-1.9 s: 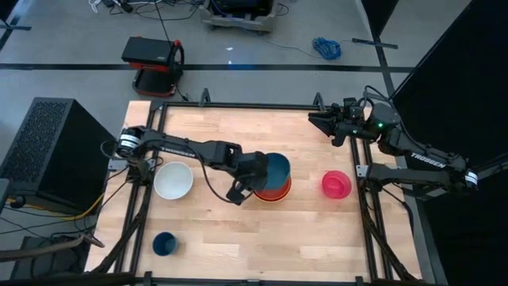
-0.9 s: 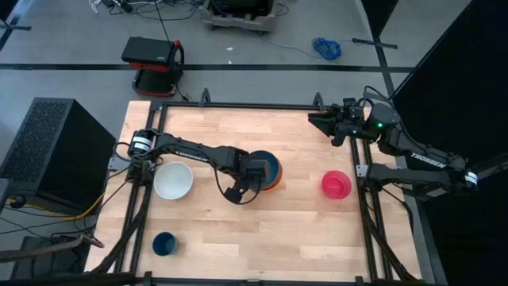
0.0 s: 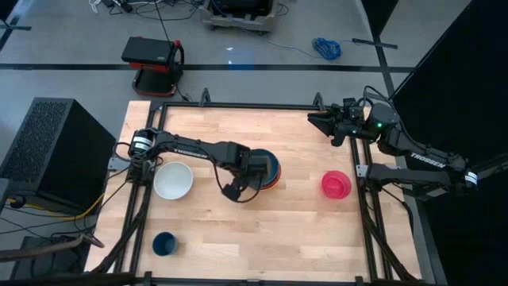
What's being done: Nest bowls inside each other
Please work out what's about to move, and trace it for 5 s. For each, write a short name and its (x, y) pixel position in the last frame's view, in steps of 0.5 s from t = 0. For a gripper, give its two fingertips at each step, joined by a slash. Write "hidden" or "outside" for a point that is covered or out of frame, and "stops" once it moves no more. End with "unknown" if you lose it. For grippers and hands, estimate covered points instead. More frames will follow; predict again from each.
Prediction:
robot's left gripper: (249, 181)/(249, 181) (249, 184)/(249, 184) (252, 184)/(251, 185) (256, 174)/(252, 180) (246, 165)/(243, 174) (234, 155)/(234, 163) (206, 160)/(209, 166) (189, 172)/(194, 181) (185, 178)/(193, 189) (183, 183)/(190, 191) (188, 189)/(189, 190)

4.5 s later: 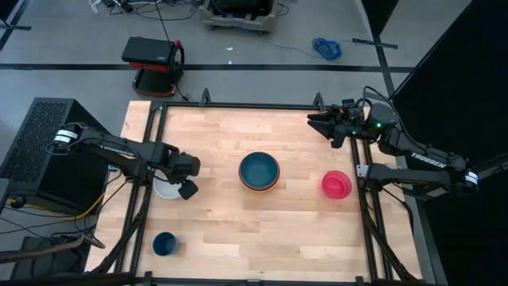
white bowl: (171, 180) (178, 174) (199, 161) (233, 139) (256, 148) (261, 158) (261, 164) (260, 166) stops
robot's left gripper: (183, 183)/(190, 191) (188, 189)/(189, 190) (209, 175)/(209, 175) (236, 155)/(236, 155) (248, 165)/(248, 165) (250, 173)/(250, 173) (250, 178)/(250, 178) (250, 181)/(250, 181) (251, 183)/(251, 183) stops

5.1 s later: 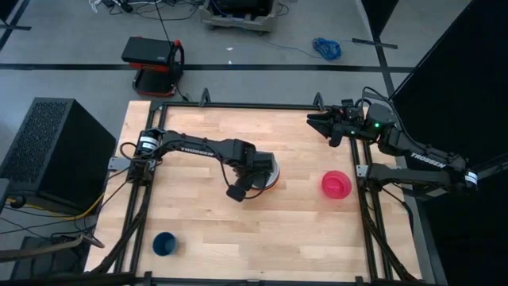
robot's left gripper: (254, 182)/(251, 187) (259, 176)/(256, 183) (261, 160)/(259, 167) (262, 152)/(262, 157) (257, 149)/(257, 153) stops
robot's right gripper: (307, 121)/(308, 117) (308, 121)/(308, 116) (311, 121)/(311, 117) (326, 129)/(327, 124) (325, 151)/(327, 147) (333, 167)/(337, 162) (334, 171)/(339, 164) (335, 174)/(339, 167) (333, 176)/(338, 168) (331, 178)/(336, 171) (329, 179)/(333, 175)

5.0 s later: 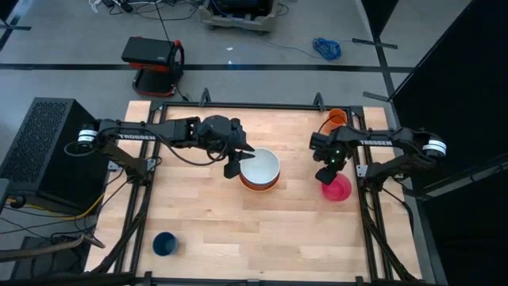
pink bowl: (336, 187) (321, 184) (311, 176) (286, 151) (268, 146) (263, 153) (264, 159) (263, 168) stops
robot's left gripper: (254, 151)/(254, 155) (254, 150)/(254, 155) (251, 147)/(251, 150) (234, 129)/(234, 131) (227, 129)/(228, 130) (225, 130)/(225, 132) (219, 131)/(219, 132) stops
robot's right gripper: (329, 179)/(333, 175) (330, 179)/(330, 179) (320, 172)/(320, 172) (287, 140)/(287, 140) (273, 143)/(273, 143) (272, 147)/(272, 147) (272, 149)/(272, 149) (269, 161)/(269, 161) (269, 162)/(269, 162) (269, 162)/(269, 162) (265, 160)/(266, 158)

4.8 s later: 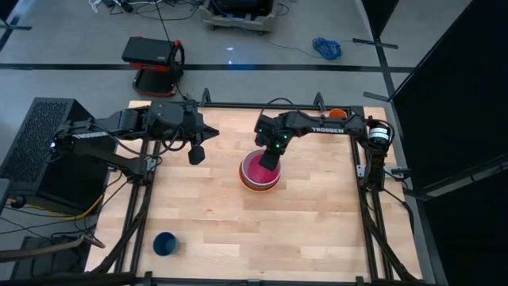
robot's right gripper: (266, 160)/(267, 159) (264, 159)/(266, 156) (263, 155)/(266, 149) (268, 135)/(271, 129) (285, 123)/(289, 119) (312, 123)/(317, 119) (323, 120)/(331, 116) (325, 122)/(334, 118) (326, 125)/(334, 121) (328, 126)/(334, 122) (329, 131)/(333, 128)

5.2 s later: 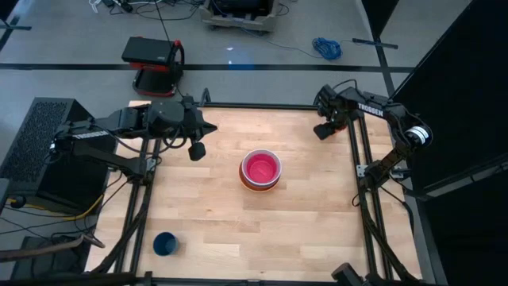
orange cup: (336, 121) (328, 119) (320, 117) (315, 127) (316, 149) hidden hidden hidden hidden hidden hidden
robot's right gripper: (329, 135)/(333, 132) (330, 134)/(330, 134) (319, 121)/(319, 121) (315, 136)/(315, 136) (316, 159)/(316, 159) (319, 175)/(319, 175) (312, 175)/(312, 175) (308, 180)/(308, 180) (313, 181)/(313, 181) (318, 184)/(318, 184) (313, 186)/(313, 186)

